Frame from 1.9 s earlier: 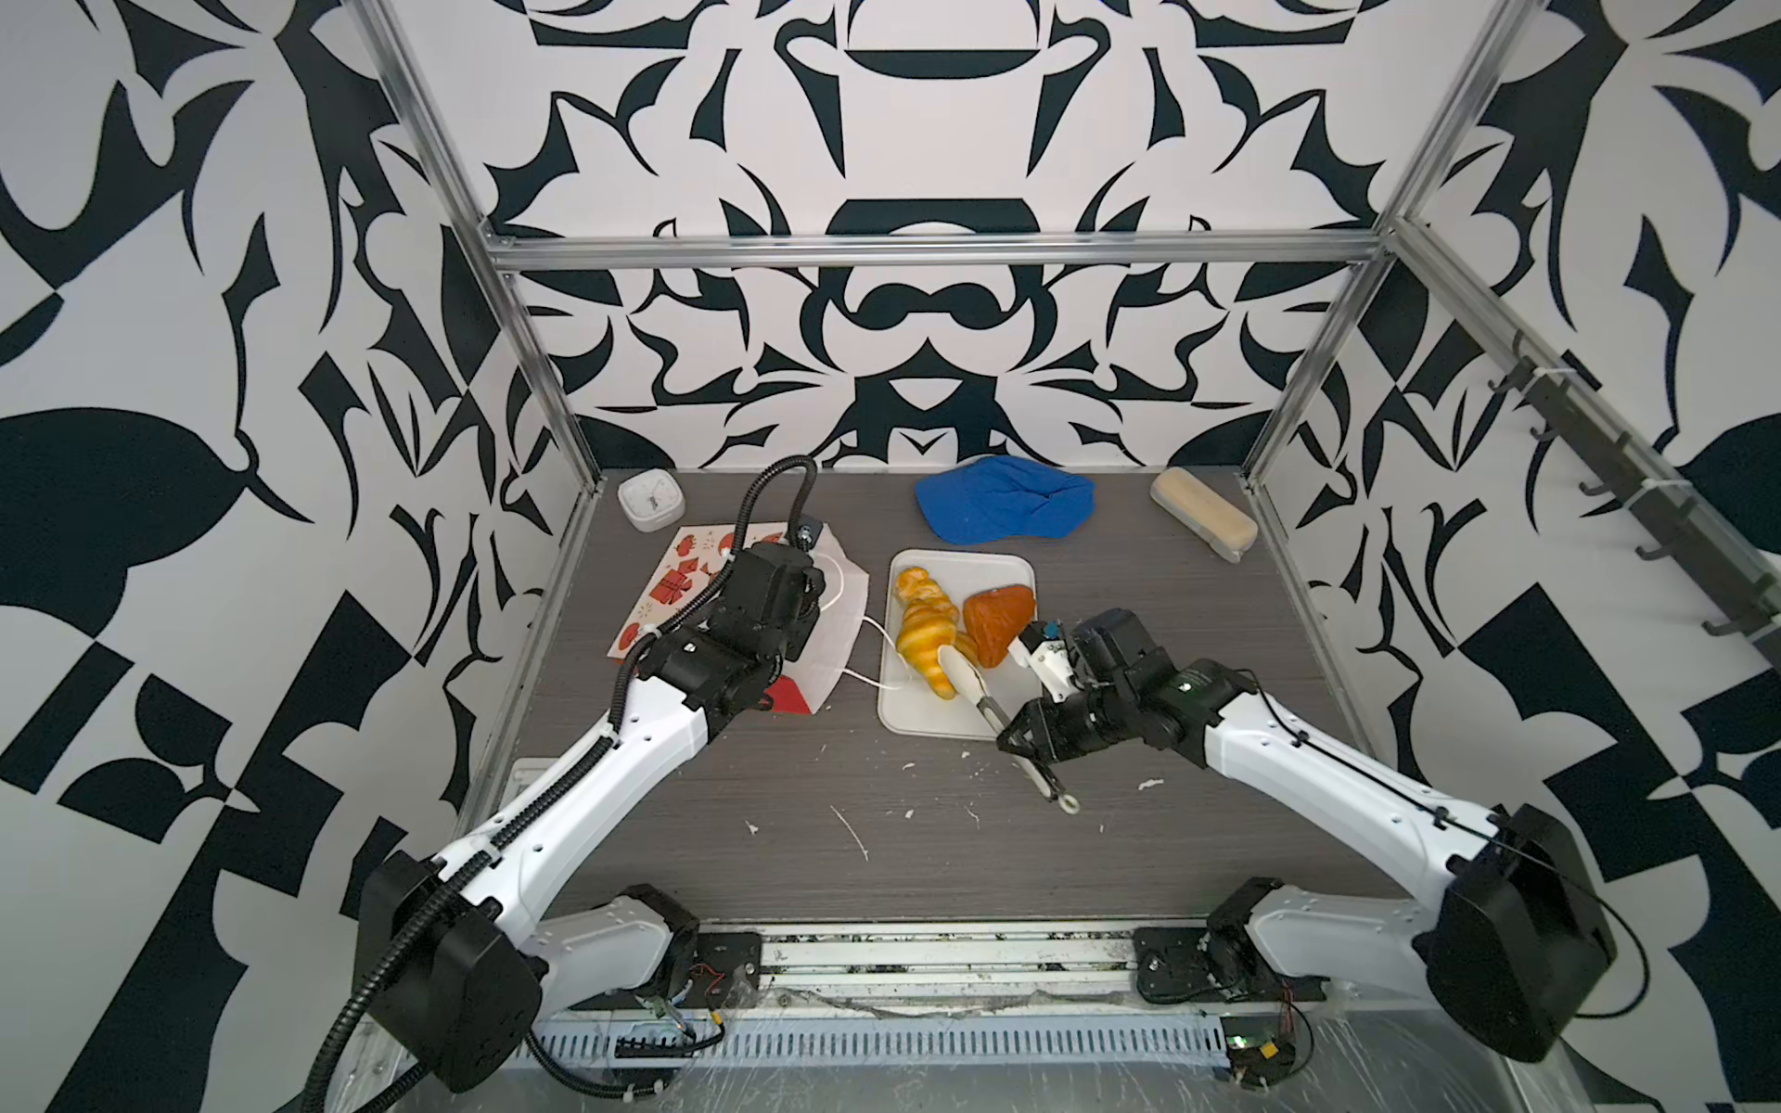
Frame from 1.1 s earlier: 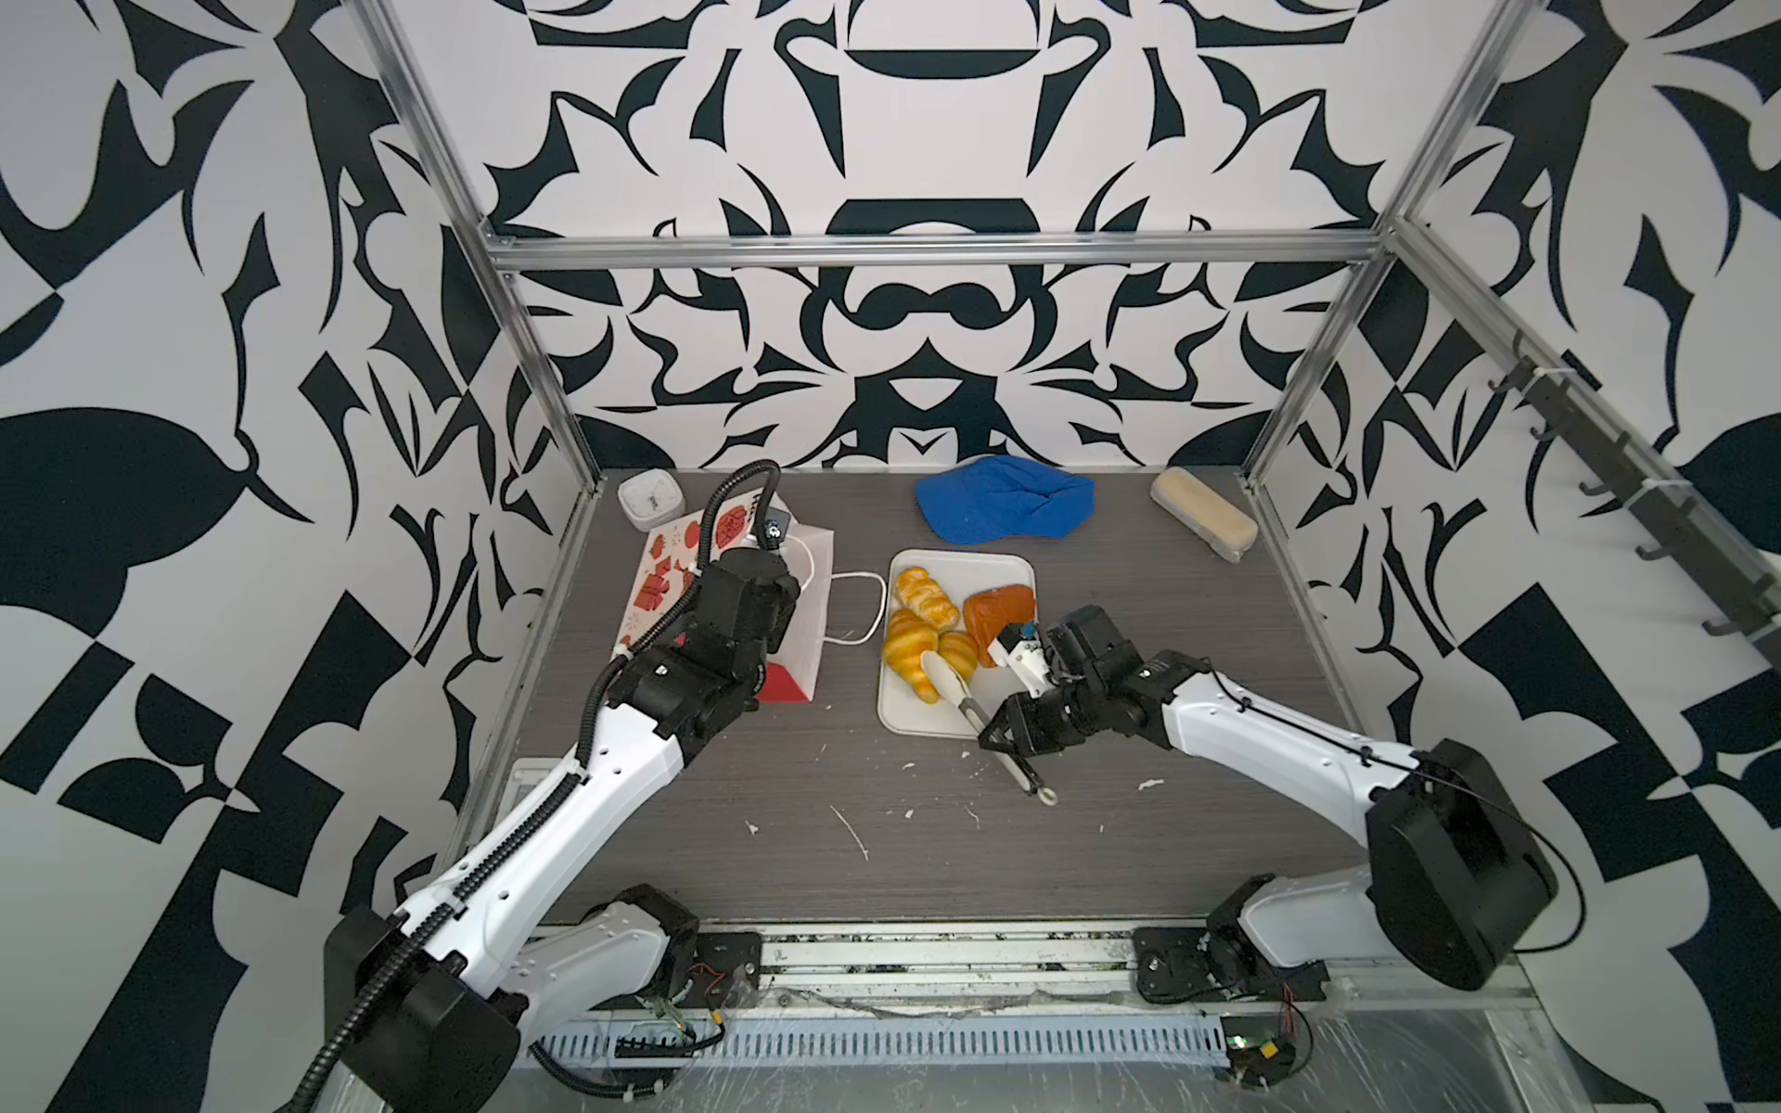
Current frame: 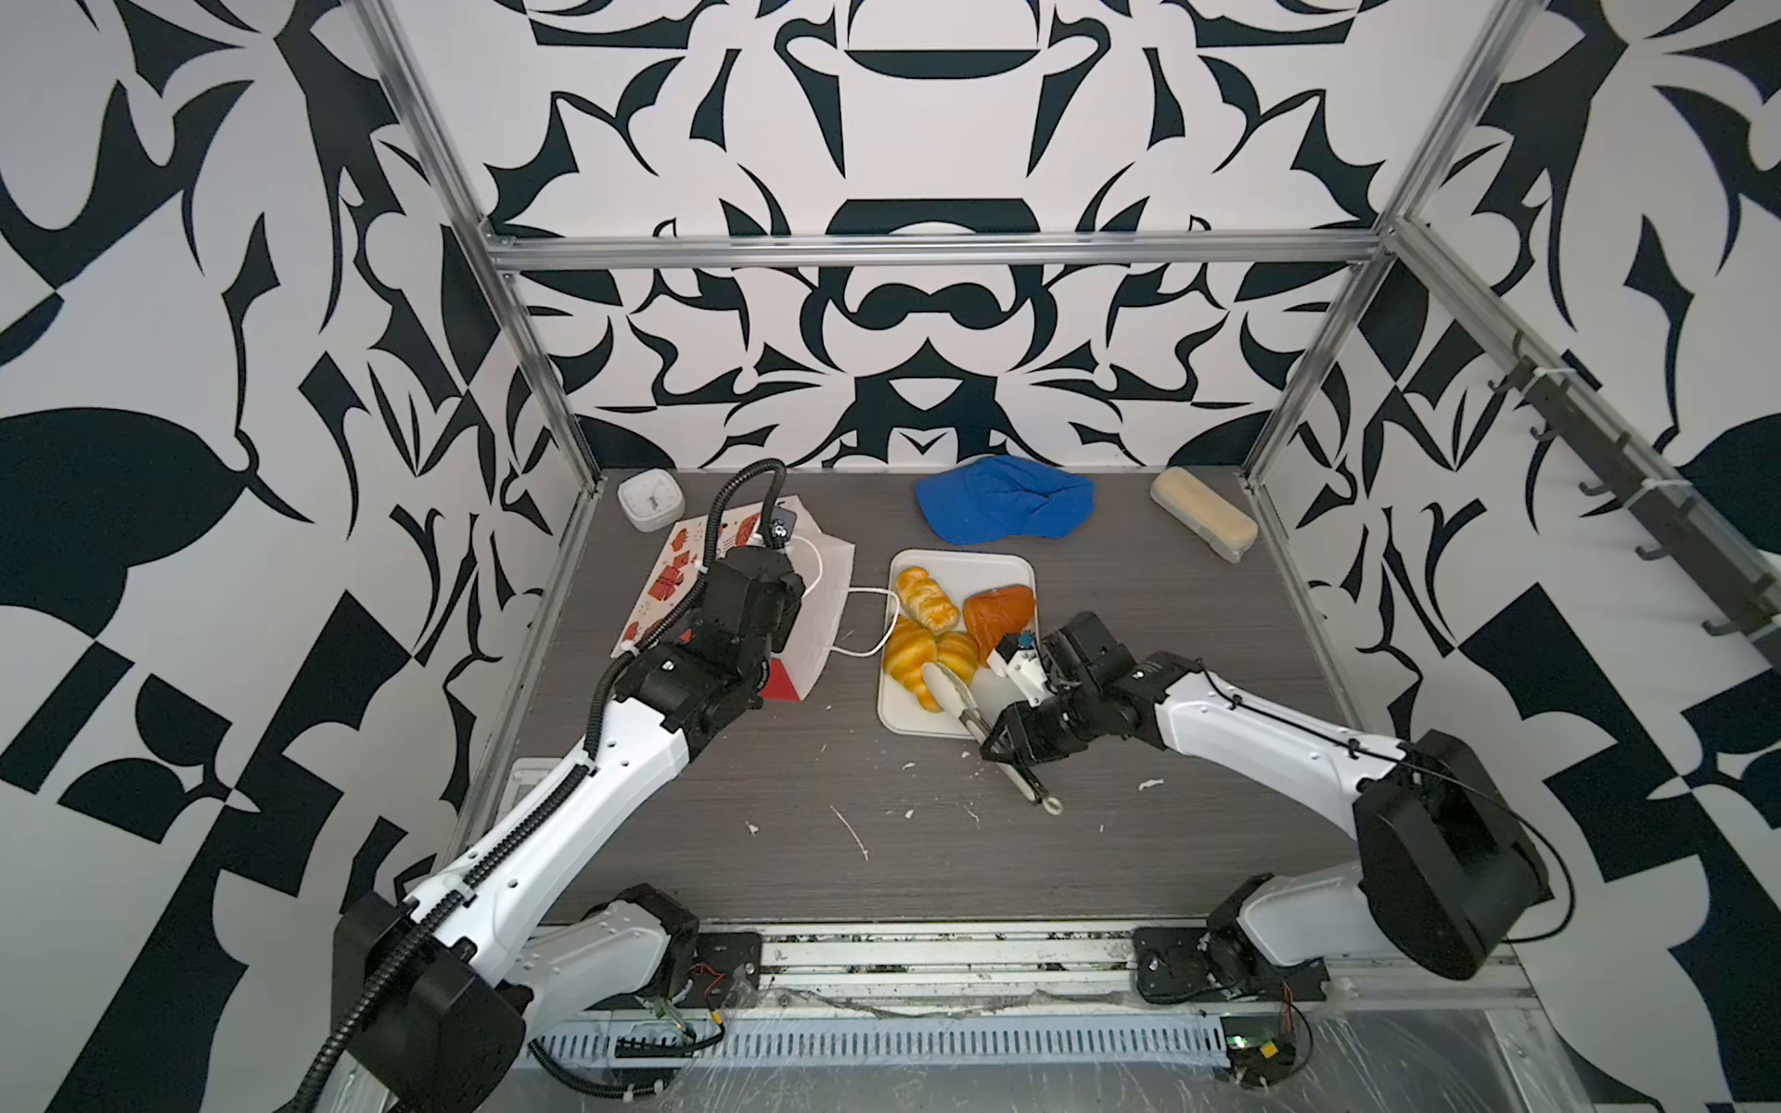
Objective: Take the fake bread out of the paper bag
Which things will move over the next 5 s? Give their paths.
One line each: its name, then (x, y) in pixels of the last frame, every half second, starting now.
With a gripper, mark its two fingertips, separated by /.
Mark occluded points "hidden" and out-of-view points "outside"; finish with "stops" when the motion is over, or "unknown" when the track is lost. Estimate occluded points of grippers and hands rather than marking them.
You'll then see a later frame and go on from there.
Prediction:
red and white paper bag: (735, 598) (735, 598) (738, 601) (745, 613) (760, 616) (775, 602) (779, 584) (779, 570) (782, 587) (786, 604) (793, 618)
metal tongs with white tips: (991, 735) (1005, 737) (1024, 729) (1020, 677) (966, 663) (906, 684) (868, 690) (849, 679) (857, 687) (868, 678) (868, 659)
robot's left gripper: (748, 571)/(751, 572) (749, 571)/(751, 572) (753, 573)/(755, 573) (770, 581)/(772, 581) (810, 592)/(811, 593) (829, 570)/(830, 571) (858, 544)/(859, 545) (868, 529)/(869, 530) (847, 566)/(849, 568) (834, 601)/(835, 602) (844, 613)/(845, 614)
robot's right gripper: (984, 753)/(999, 750) (994, 753)/(1013, 749) (1015, 745)/(1035, 742) (1028, 698)/(1041, 693) (945, 695)/(955, 689) (895, 708)/(904, 704) (853, 708)/(860, 708) (840, 692)/(846, 693) (859, 710)/(868, 708) (879, 706)/(890, 702) (879, 682)/(890, 679)

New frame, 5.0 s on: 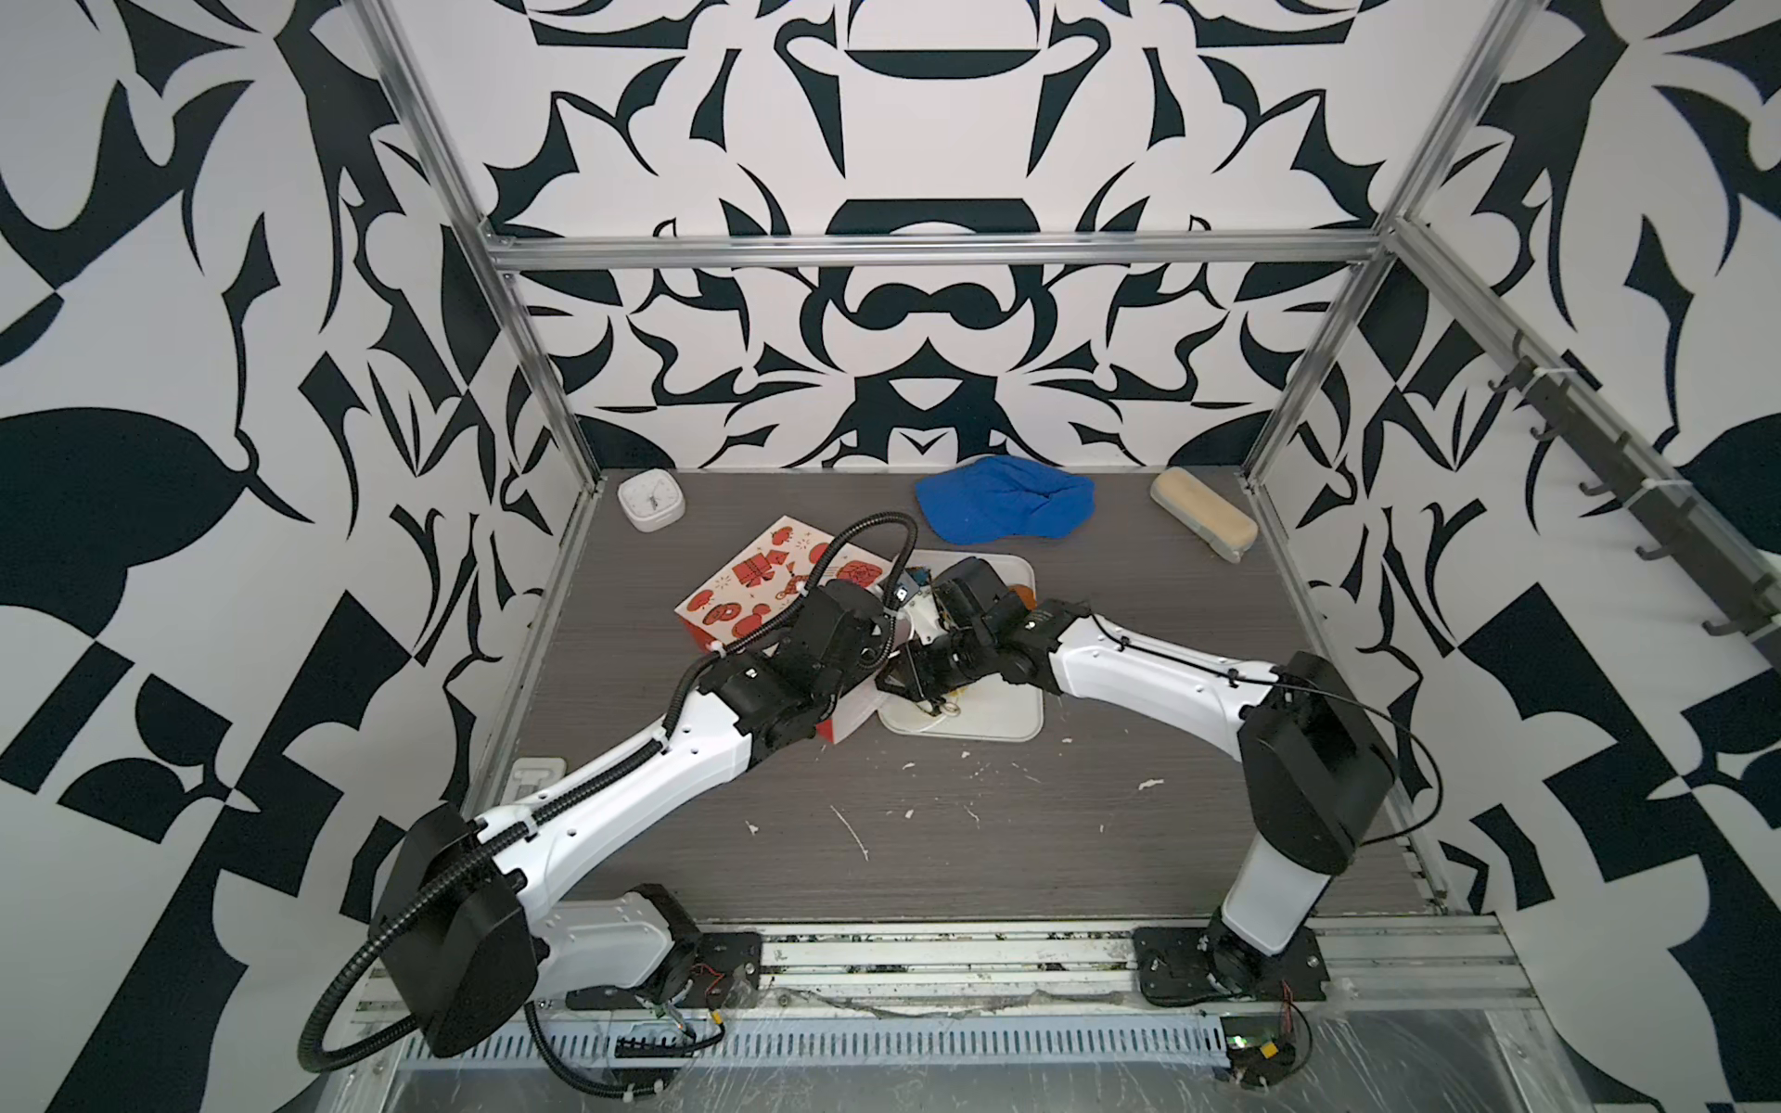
red and white paper bag: (793, 618) (793, 623) (790, 626) (790, 625) (787, 619) (783, 613) (787, 623) (781, 626) (771, 624) (756, 621) (747, 623)
metal tongs with white tips: (868, 659) (868, 657) (857, 665) (842, 659) (835, 656) (843, 656) (885, 674) (910, 683) (903, 672) (880, 660) (870, 651)
robot's left gripper: (844, 613)/(845, 614) (848, 621)/(849, 623) (849, 624)/(850, 626) (851, 625)/(852, 627) (849, 623)/(850, 625) (841, 621)/(842, 623) (838, 619)/(839, 620) (826, 614)/(828, 615) (822, 614)/(824, 615) (800, 607)/(802, 608) (793, 607)/(794, 608)
robot's right gripper: (879, 682)/(890, 679) (880, 679)/(895, 676) (865, 695)/(883, 693) (848, 688)/(867, 689) (843, 683)/(854, 684) (851, 679)/(862, 680) (895, 690)/(905, 690) (917, 690)/(927, 690) (916, 701)/(928, 701) (888, 681)/(904, 682) (876, 673)/(895, 673)

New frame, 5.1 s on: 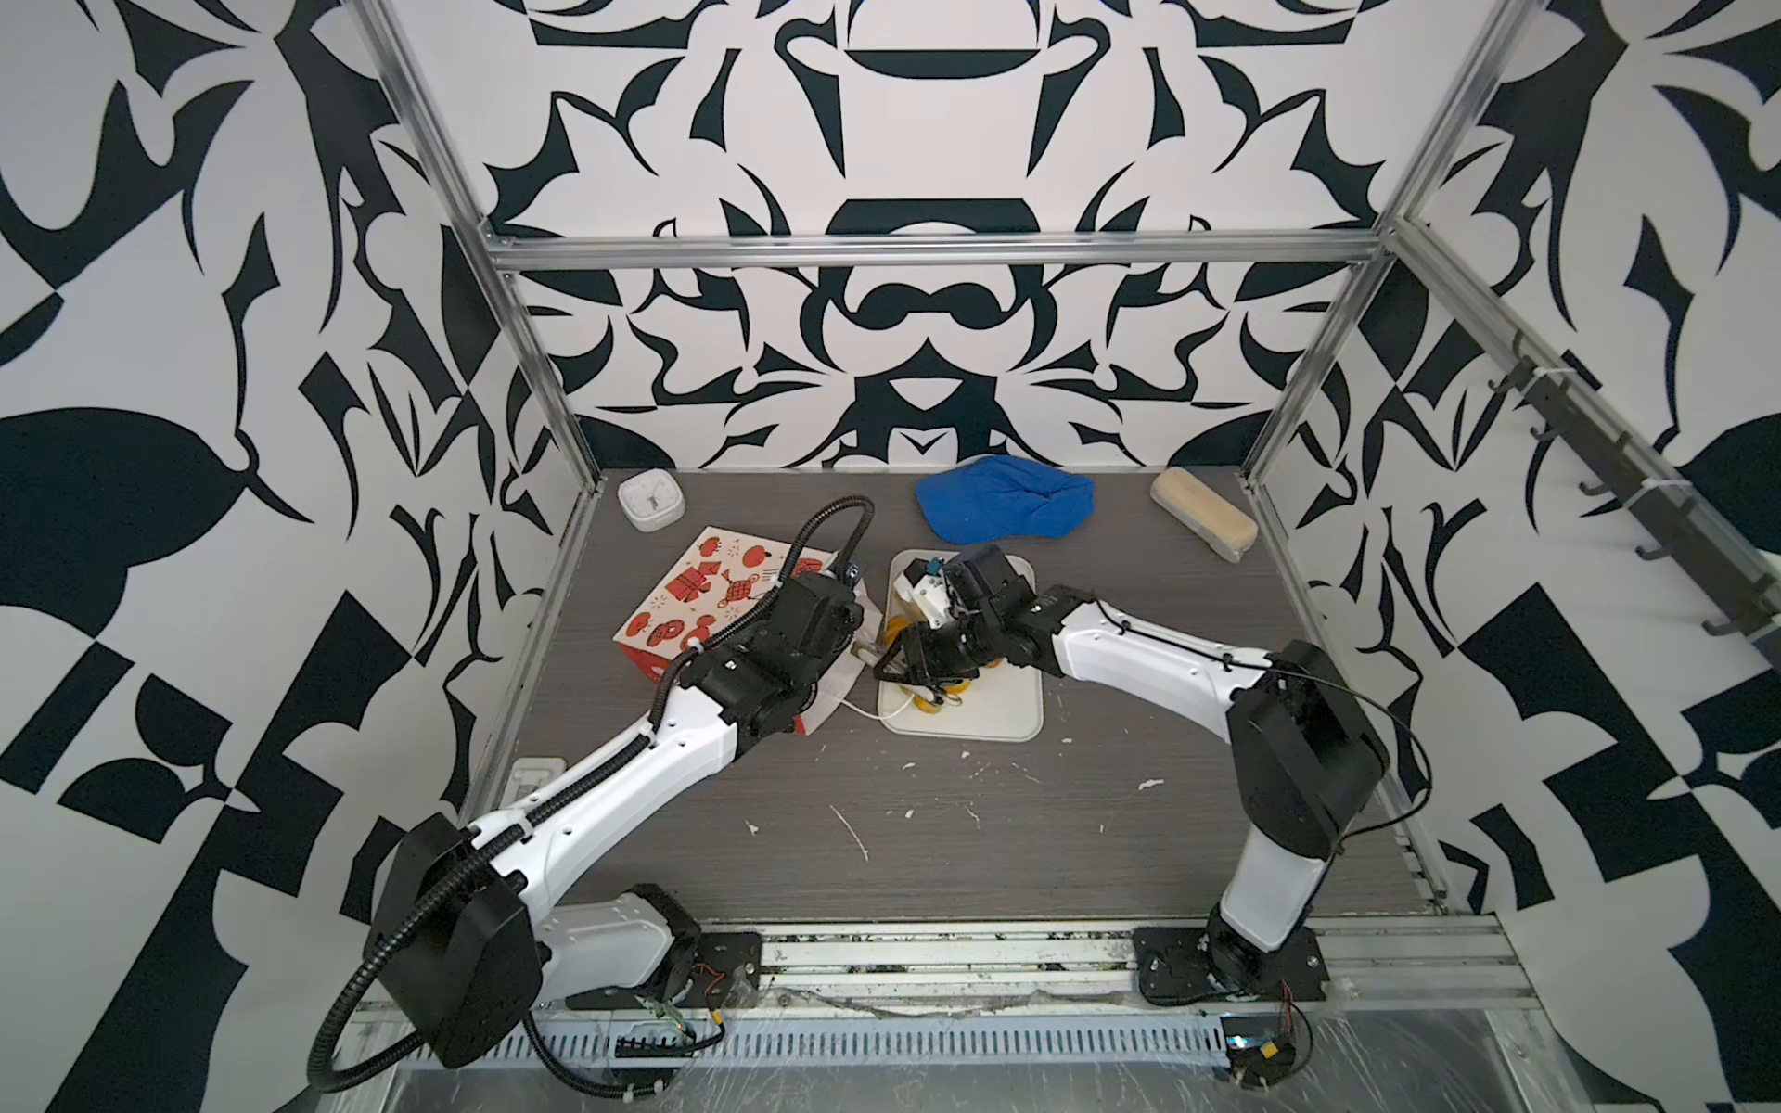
metal tongs with white tips: (868, 648) (887, 639) (888, 643) (879, 647) (867, 646) (855, 642) (852, 641) (869, 647) (910, 654) (960, 657) (1009, 652)
fake bagel: hidden hidden hidden hidden hidden hidden hidden hidden hidden (873, 605) (929, 595)
robot's right gripper: (877, 672)/(896, 672) (892, 652)/(911, 653) (888, 671)/(907, 674) (881, 670)/(900, 673) (869, 670)/(887, 674) (861, 670)/(876, 675) (855, 664)/(866, 668) (872, 670)/(882, 673) (909, 678)/(918, 680) (953, 664)/(962, 666) (1016, 663)/(1027, 666)

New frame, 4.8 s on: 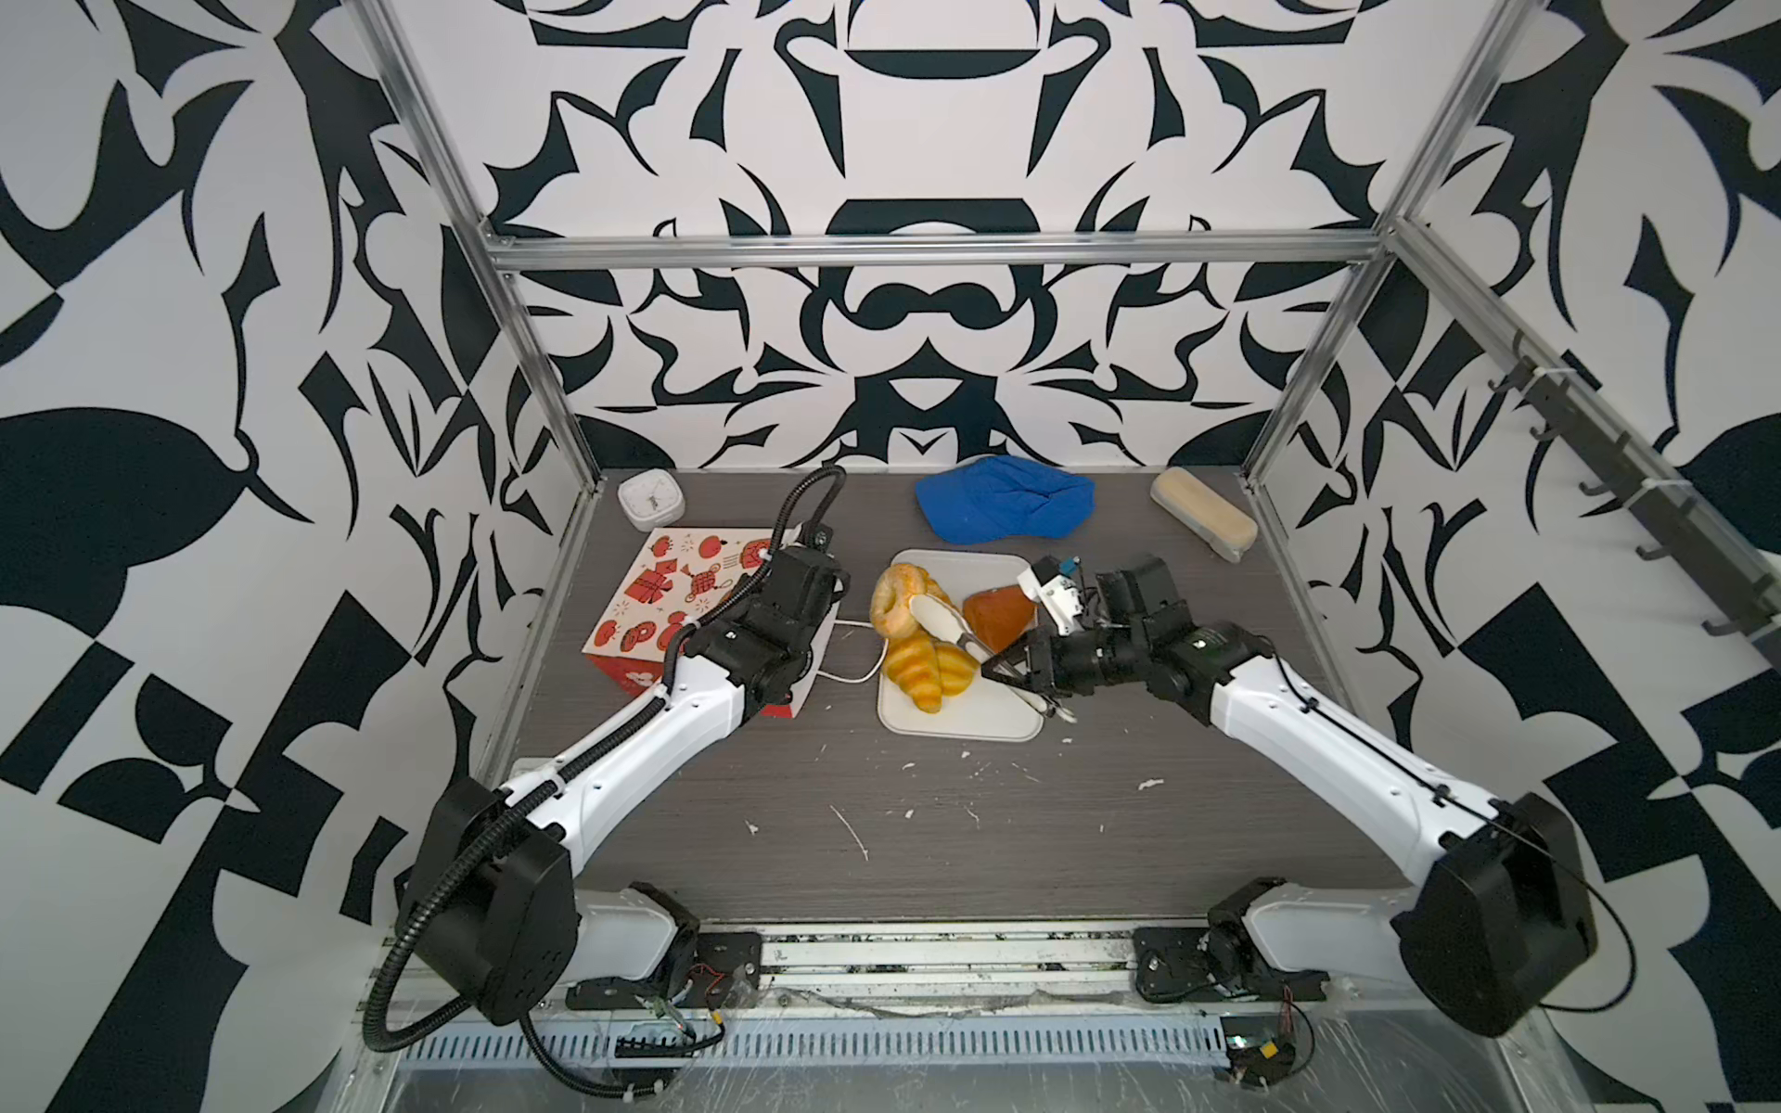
metal tongs with white tips: (988, 657) (1034, 647) (1049, 629) (1044, 606) (1037, 598) (1046, 604) (1083, 656) (1088, 719) (1088, 762) (1094, 771) (1111, 767)
fake bagel: (902, 601) (961, 589) (984, 570) (981, 546) (978, 543) (988, 540) (1015, 569) (1013, 638) (1008, 690) stops
robot's right gripper: (984, 669)/(994, 671) (1042, 660)/(1052, 665) (1035, 644)/(1046, 649) (1030, 624)/(1039, 630) (1024, 610)/(1032, 617) (1037, 618)/(1045, 624) (1073, 644)/(1082, 647) (1080, 741)/(1087, 747) (1073, 767)/(1081, 775) (1080, 777)/(1093, 787) (1093, 782)/(1111, 793)

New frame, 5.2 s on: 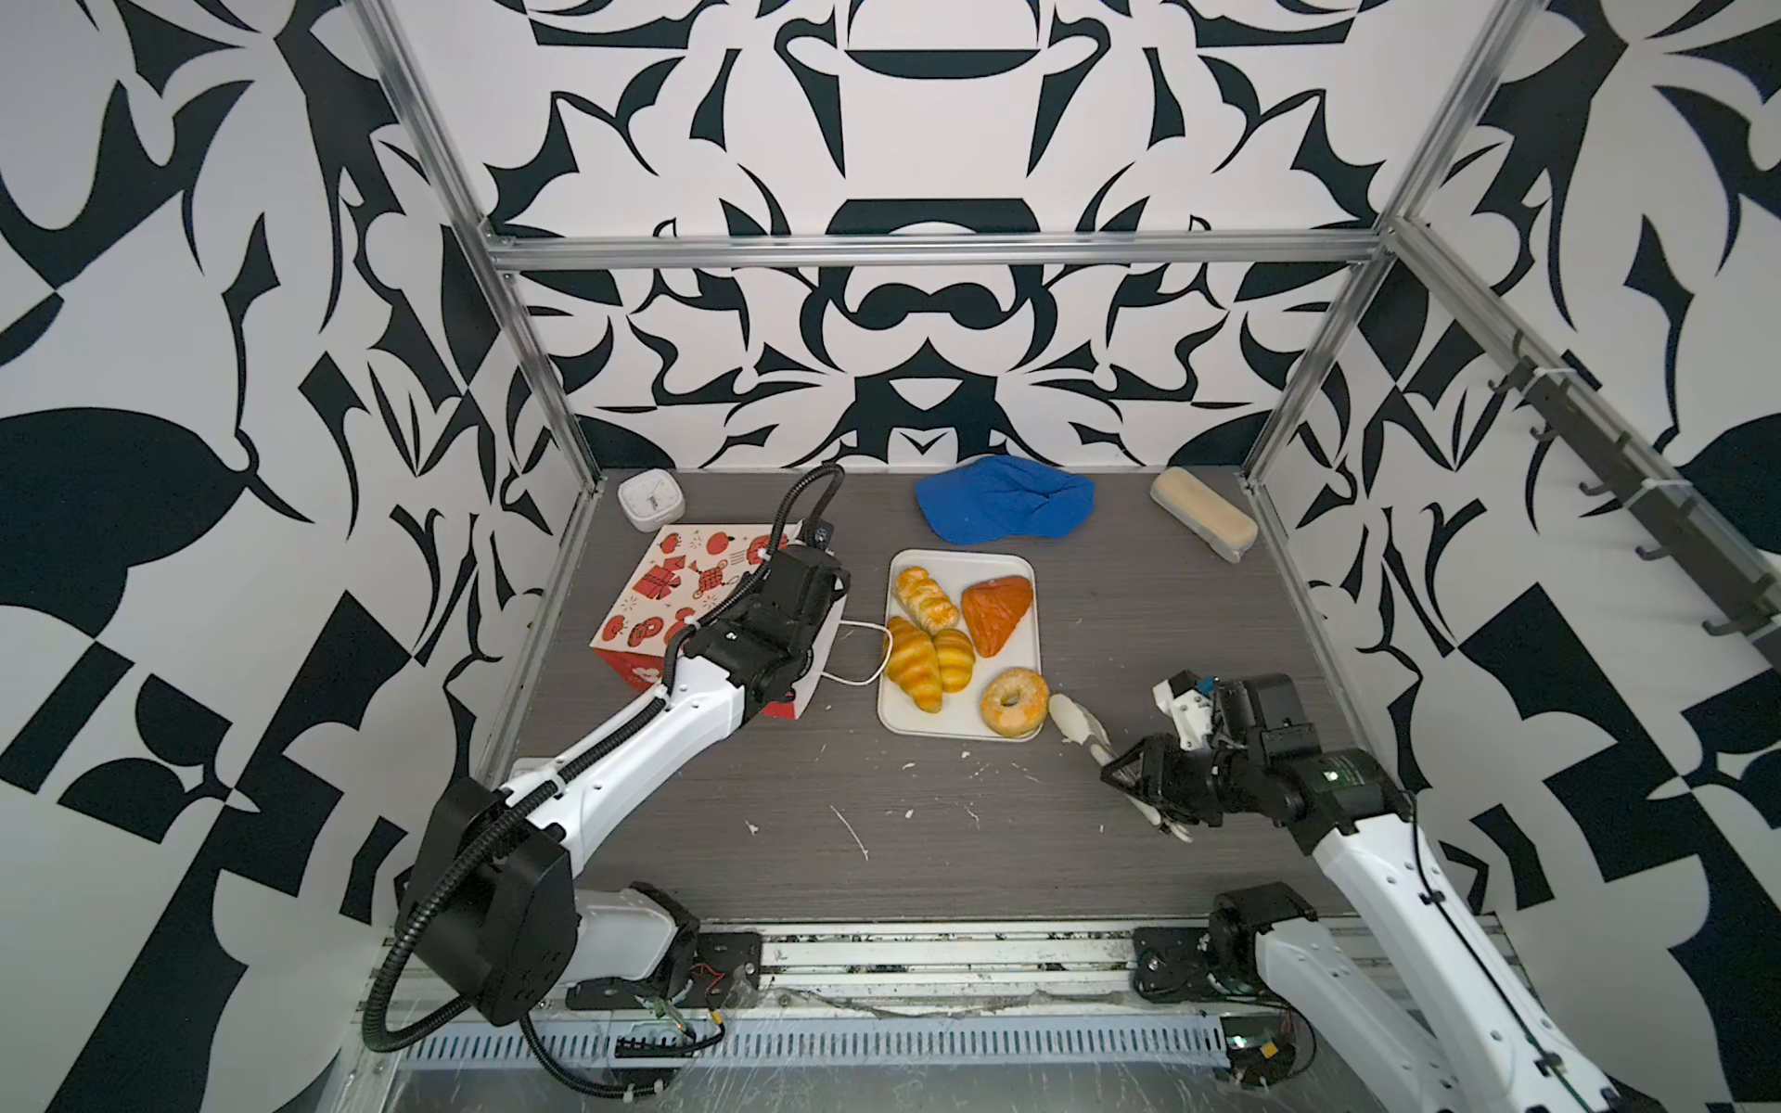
red and white paper bag: (715, 612) (718, 612) (759, 589) (809, 574) (827, 577) (823, 580) (804, 597) (780, 622) (812, 606) (834, 598) (825, 598)
metal tongs with white tips: (1119, 765) (1147, 718) (1123, 692) stops
robot's left gripper: (771, 584)/(773, 585) (770, 583)/(772, 584) (764, 555)/(766, 556) (786, 536)/(788, 537) (813, 552)/(815, 553) (823, 551)/(825, 551) (779, 539)/(784, 540) (748, 551)/(750, 551) (784, 535)/(786, 535) (809, 529)/(811, 529) (782, 530)/(795, 528)
robot's right gripper: (1102, 774)/(1121, 785) (1133, 727)/(1149, 733) (1115, 701)/(1150, 709) (1124, 676)/(1175, 687) (1124, 683)/(1176, 694) (1120, 686)/(1171, 698) stops

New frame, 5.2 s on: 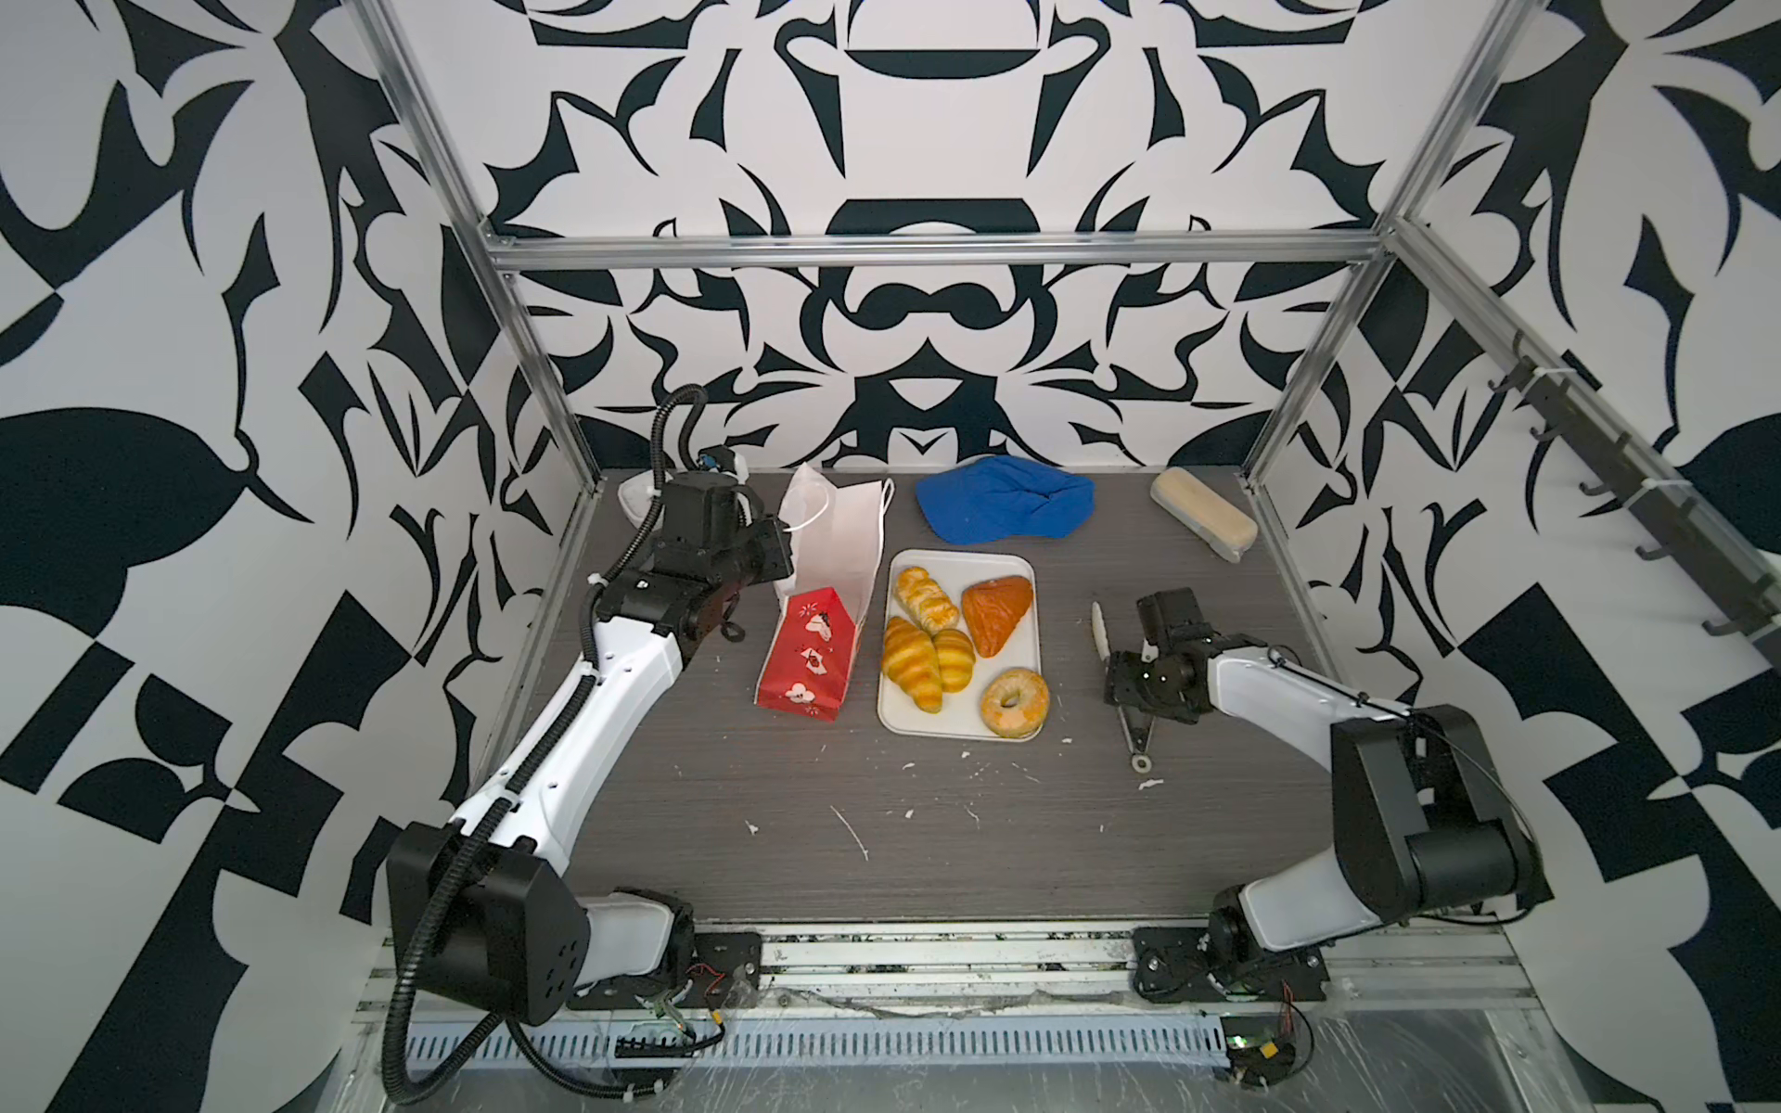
red and white paper bag: (821, 598) (799, 615) (757, 626) (754, 613) (763, 606) (767, 602) (768, 601) (780, 590) (795, 575) (805, 570) (810, 568)
robot's left gripper: (764, 535)/(789, 530) (726, 544)/(773, 536) (725, 555)/(767, 548) (746, 566)/(769, 562) (762, 552)/(781, 548) (767, 539)/(786, 535) (768, 539)/(788, 535) (764, 537)/(795, 530) (754, 524)/(800, 513) stops
robot's right gripper: (1110, 689)/(1158, 701) (1109, 693)/(1157, 705) (1109, 693)/(1156, 705) (1107, 687)/(1156, 699) (1033, 633)/(1080, 635) (915, 591)/(950, 590) (877, 610)/(890, 610) (863, 557)/(863, 557) (858, 510)/(859, 510) (838, 495)/(839, 495) (847, 483)/(848, 483)

